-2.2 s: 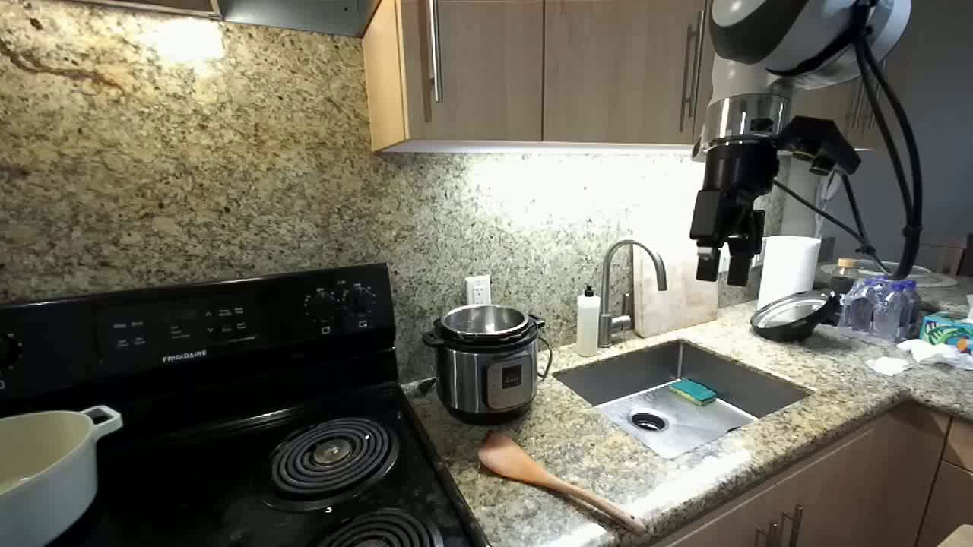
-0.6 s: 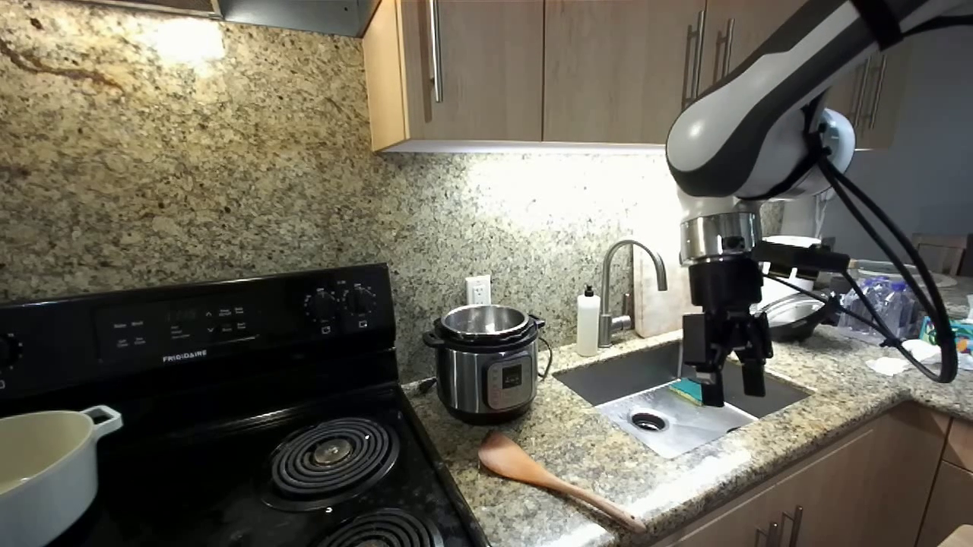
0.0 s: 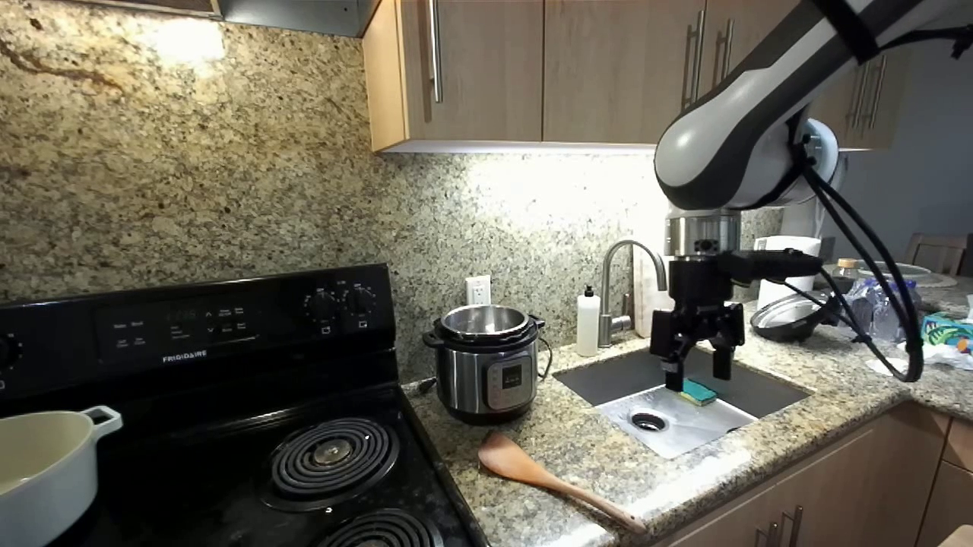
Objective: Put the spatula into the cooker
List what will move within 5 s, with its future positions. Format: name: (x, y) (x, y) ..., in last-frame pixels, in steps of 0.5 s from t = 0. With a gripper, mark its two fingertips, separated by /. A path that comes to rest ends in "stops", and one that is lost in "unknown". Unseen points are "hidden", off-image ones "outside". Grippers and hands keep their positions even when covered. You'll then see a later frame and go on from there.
wooden spatula: (555, 483) (555, 483) (555, 483) (555, 483) (555, 483) (555, 483) (557, 481) (562, 476) (567, 480) (574, 450) (572, 405)
gripper: (724, 381)/(680, 392) (677, 413)/(627, 430) (684, 479)/(635, 502) (667, 503)/(623, 530) (640, 500)/(600, 527) (633, 507)/(601, 530) (623, 511)/(609, 521) (621, 513)/(610, 521) (629, 507)/(620, 517) (639, 463)/(632, 474) (633, 413)/(626, 423)

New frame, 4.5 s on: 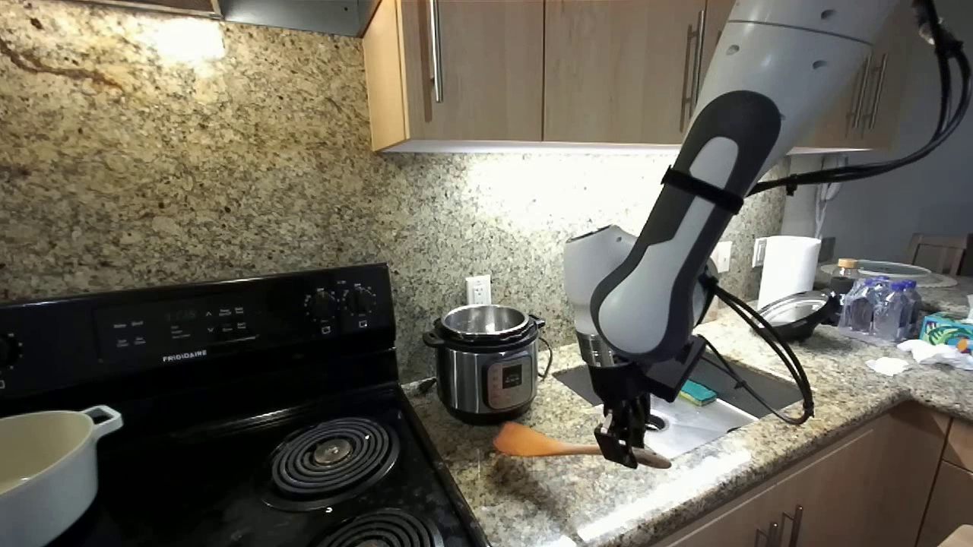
wooden spatula: (575, 448) (572, 402) (567, 362) (560, 332) (544, 328) (535, 325) (523, 322) (510, 319) (497, 315) (499, 320) (500, 324)
gripper: (638, 460)/(631, 471) (633, 410)/(626, 420) (632, 375)/(624, 384) (619, 345)/(611, 353) (600, 339)/(592, 347) (583, 337)/(573, 344) (576, 339)/(566, 346) (550, 331)/(541, 338) (544, 325)/(534, 332) stops

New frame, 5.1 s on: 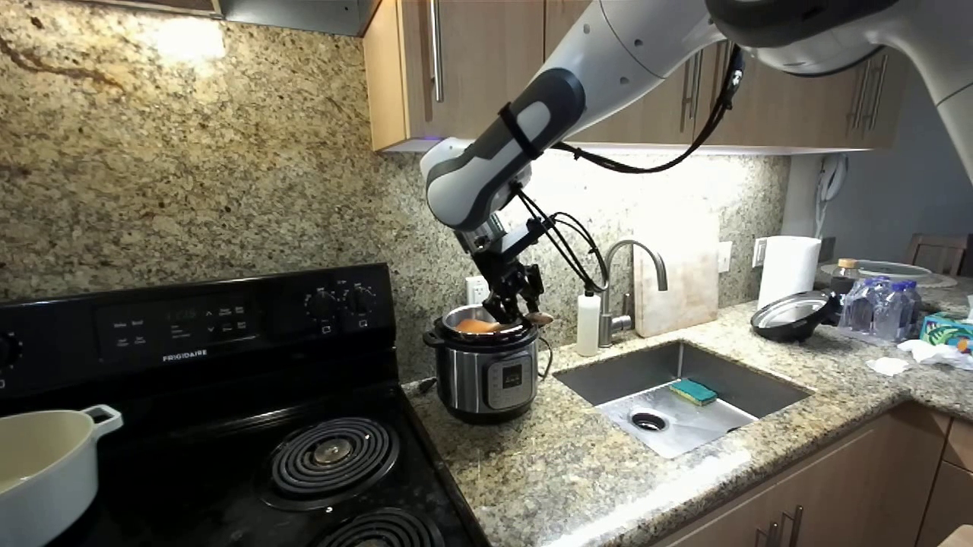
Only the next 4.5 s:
gripper: (539, 321)/(531, 329) (537, 322)/(529, 330) (536, 317)/(523, 329) (537, 307)/(512, 331) (540, 304)/(511, 331) (542, 320)/(511, 345) (557, 376)/(523, 403) (589, 382)/(550, 406) (606, 367)/(562, 382) (621, 360)/(584, 374)

